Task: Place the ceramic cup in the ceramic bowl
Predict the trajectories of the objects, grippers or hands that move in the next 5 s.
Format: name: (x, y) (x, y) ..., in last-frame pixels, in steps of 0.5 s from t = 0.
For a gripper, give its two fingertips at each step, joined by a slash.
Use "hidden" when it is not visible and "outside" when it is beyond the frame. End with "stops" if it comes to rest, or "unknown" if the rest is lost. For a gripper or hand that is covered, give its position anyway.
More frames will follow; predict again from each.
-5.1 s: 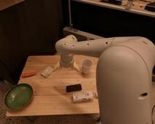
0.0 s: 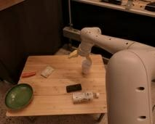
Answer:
robot's right gripper: (70, 59)/(89, 61) (72, 55)/(90, 58) (76, 53)/(94, 56) (78, 54)/(96, 57) (80, 56)/(97, 58) (81, 57)/(99, 59) (82, 58)/(99, 60) (82, 59)/(99, 60) (83, 60)/(99, 61) (83, 61)/(99, 62) (84, 62)/(98, 63)

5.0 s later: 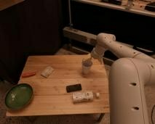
white cup: (87, 67) (82, 68) (77, 69) (72, 70) (67, 71) (63, 72) (58, 73) (53, 74) (48, 74) (43, 75) (39, 76)
robot's right gripper: (84, 62)/(98, 63) (86, 63)/(94, 63) (90, 61)/(91, 61) (89, 59)/(89, 59) (81, 58)/(82, 58) (73, 59)/(74, 59) (65, 61)/(66, 60) (62, 64)/(62, 63) (56, 66)/(57, 66) (48, 68)/(49, 68) (43, 70)/(44, 69)

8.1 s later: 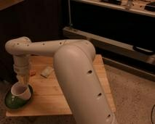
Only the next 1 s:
white cup: (21, 91) (18, 92) (15, 91)
robot's right gripper: (24, 83)/(25, 83) (21, 84)/(22, 83) (18, 84)/(18, 83)

